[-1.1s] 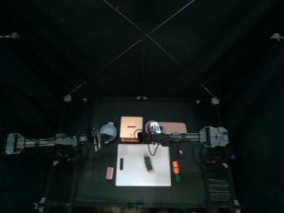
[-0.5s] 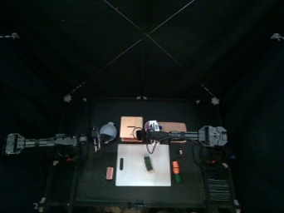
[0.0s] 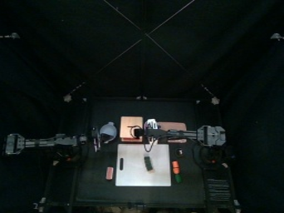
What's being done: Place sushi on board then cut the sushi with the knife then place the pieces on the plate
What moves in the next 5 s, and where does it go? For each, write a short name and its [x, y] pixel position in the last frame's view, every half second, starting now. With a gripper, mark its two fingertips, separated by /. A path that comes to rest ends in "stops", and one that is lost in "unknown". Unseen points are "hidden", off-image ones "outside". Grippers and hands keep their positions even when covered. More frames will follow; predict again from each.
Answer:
red plastic knife: hidden hidden hidden [150, 129] [151, 129] [155, 133] [156, 142] [153, 149] [151, 151] [149, 153] [147, 154]
robot's left gripper: [113, 137]/[113, 137] [113, 137]/[113, 137] [113, 137]/[113, 137] [113, 137]/[113, 137] [113, 137]/[113, 137] [112, 136]/[112, 136] [114, 136]/[114, 136] [117, 141]/[116, 151] [125, 145]/[123, 156] [131, 149]/[129, 159] [136, 149]/[135, 160]
robot's right gripper: [155, 132]/[154, 129] [155, 133]/[154, 130] [155, 132]/[155, 128] [157, 129]/[158, 126] [161, 130]/[162, 127] [167, 136]/[168, 132] [169, 145]/[170, 141] [162, 153]/[162, 149] [159, 154]/[159, 150] [157, 155]/[158, 151] [156, 156]/[156, 153]

